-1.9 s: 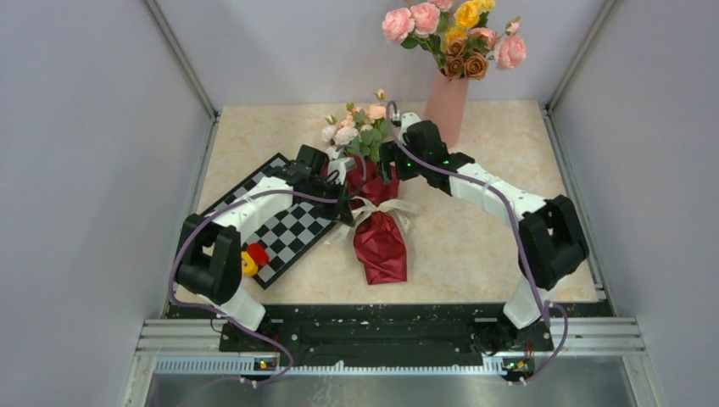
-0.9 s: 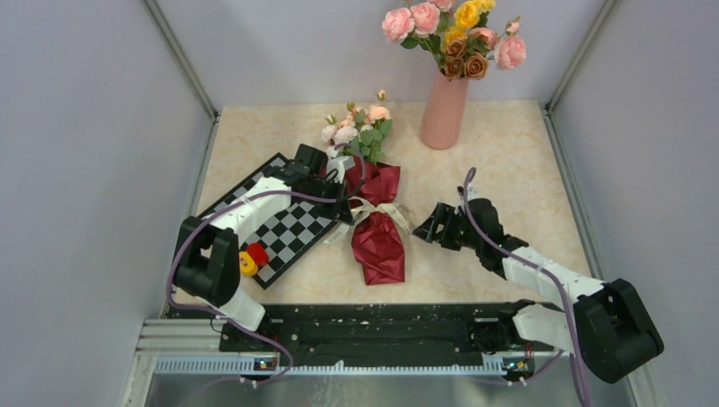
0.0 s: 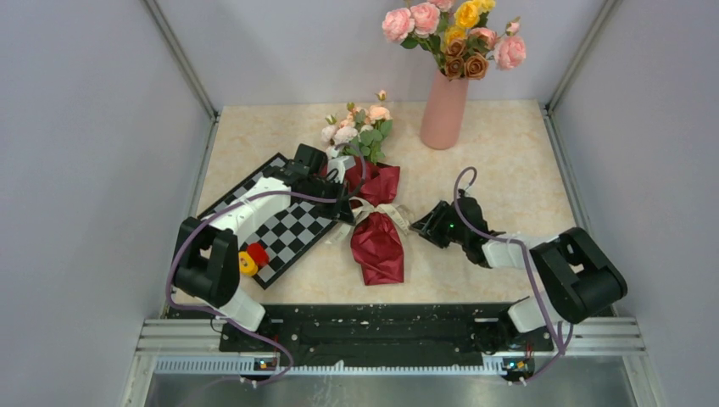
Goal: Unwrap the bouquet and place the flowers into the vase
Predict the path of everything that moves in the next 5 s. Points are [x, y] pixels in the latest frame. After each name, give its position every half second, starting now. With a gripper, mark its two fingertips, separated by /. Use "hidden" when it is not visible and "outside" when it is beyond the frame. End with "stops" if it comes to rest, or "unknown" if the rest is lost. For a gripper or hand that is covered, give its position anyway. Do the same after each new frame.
robot's right gripper: [413, 225]/[420, 231] [414, 216]/[414, 216] [401, 175]/[401, 175] [394, 180]/[398, 180] [399, 186]/[420, 187] [403, 216]/[420, 214] [400, 219]/[414, 218] [393, 232]/[405, 232] [397, 229]/[405, 230] [409, 215]/[409, 215] [410, 211]/[430, 209]

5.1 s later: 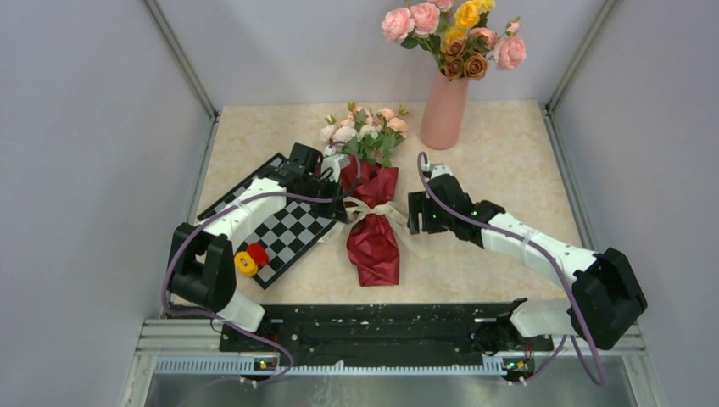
robot's left gripper: [348, 220]/[348, 220] [348, 220]/[348, 220] [348, 220]/[348, 220] [348, 220]/[348, 220] [347, 219]/[347, 219] [341, 217]/[341, 217] [337, 215]/[337, 215] [337, 215]/[337, 215] [335, 215]/[335, 215] [327, 212]/[327, 212] [322, 210]/[322, 210]
robot's right gripper: [410, 223]/[432, 221] [410, 240]/[429, 235] [401, 242]/[414, 237] [393, 233]/[402, 229] [407, 228]/[407, 228] [411, 227]/[411, 227] [414, 239]/[416, 239] [418, 236]/[418, 236] [424, 232]/[424, 232] [431, 228]/[431, 228] [436, 225]/[436, 225]

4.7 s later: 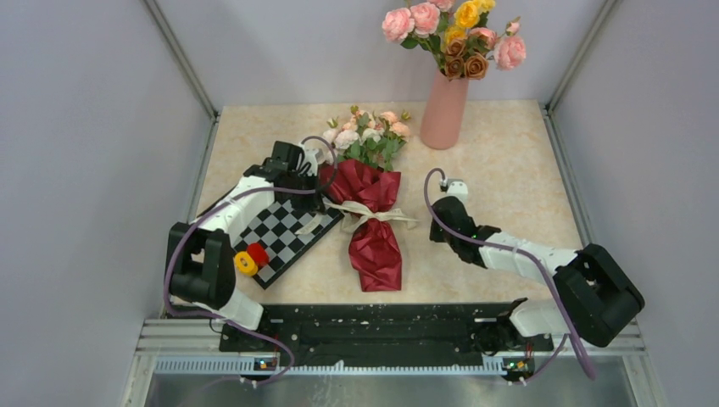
robot's left gripper: [325, 211]/[325, 211] [319, 209]/[319, 209] [307, 205]/[307, 205] [297, 202]/[297, 202] [282, 199]/[282, 199] [270, 198]/[270, 198] [256, 198]/[256, 198] [247, 202]/[247, 202] [238, 203]/[238, 203] [233, 204]/[233, 204] [231, 205]/[231, 205]
robot's right gripper: [434, 225]/[434, 225] [439, 223]/[439, 223] [445, 220]/[445, 220] [453, 220]/[453, 220] [457, 218]/[457, 218] [465, 217]/[465, 217] [474, 213]/[474, 213] [485, 210]/[485, 210] [498, 197]/[498, 197] [514, 195]/[514, 195] [532, 194]/[532, 194]

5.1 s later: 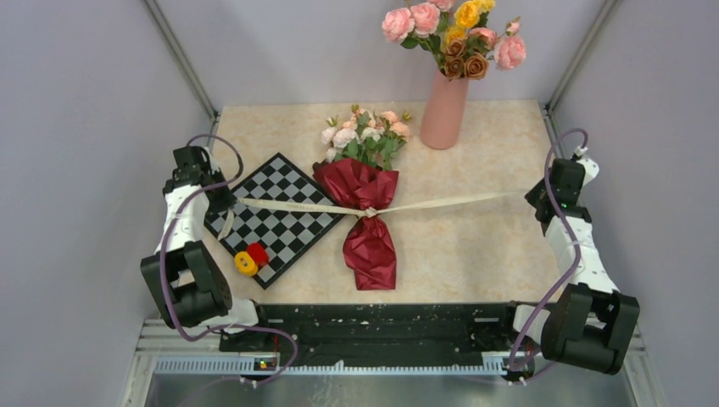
robot's left gripper: [231, 205]/[231, 205] [226, 204]/[226, 204] [222, 203]/[222, 203] [212, 202]/[212, 202] [200, 204]/[200, 204] [192, 207]/[192, 207] [183, 213]/[213, 195] [281, 189]/[310, 190] [340, 209]/[357, 213] [340, 219]/[352, 220] [340, 220]/[351, 220]
robot's right gripper: [537, 194]/[537, 194] [547, 196]/[547, 196] [549, 197]/[549, 197] [555, 199]/[555, 199] [558, 200]/[558, 200] [559, 201]/[559, 201] [551, 186]/[575, 209] [489, 175]/[512, 187] [396, 215]/[409, 212] [370, 214]/[378, 211] [365, 212]/[372, 210]

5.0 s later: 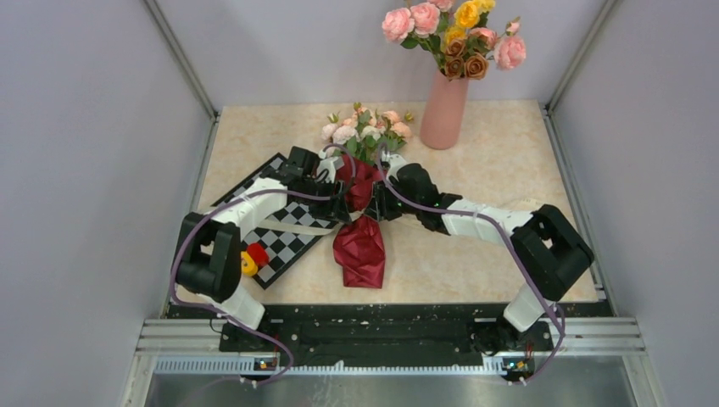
robot's left gripper: [340, 220]/[351, 220] [345, 221]/[349, 221] [347, 221]/[347, 221] [347, 221]/[347, 221] [342, 221]/[344, 221] [333, 213]/[350, 214] [341, 238]/[353, 237] [347, 235]/[347, 235] stops
robot's right gripper: [365, 212]/[372, 210] [364, 211]/[369, 210] [363, 212]/[367, 210] [365, 210]/[365, 210] [367, 209]/[367, 209] [369, 210]/[369, 210] [368, 210]/[368, 210] [370, 210]/[370, 210] [378, 209]/[378, 209] stops

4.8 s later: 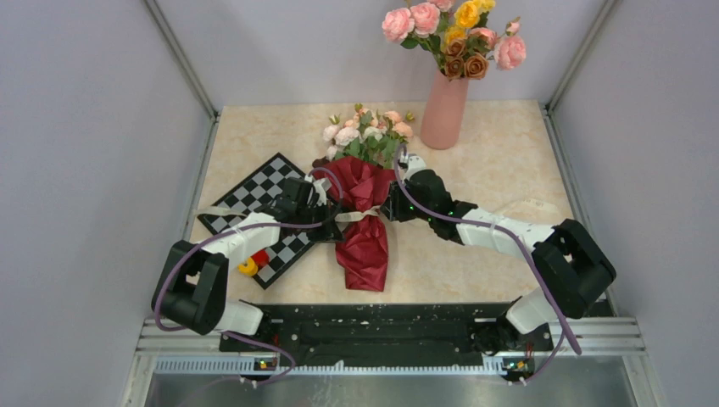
robot's right gripper: [381, 208]/[388, 207] [369, 208]/[375, 205] [366, 213]/[372, 210] [369, 212]/[369, 212] [375, 212]/[375, 212] [383, 214]/[383, 214] [388, 211]/[389, 210] [385, 213]/[388, 213] [381, 213]/[384, 212] [381, 213]/[381, 213] [394, 216]/[394, 216]

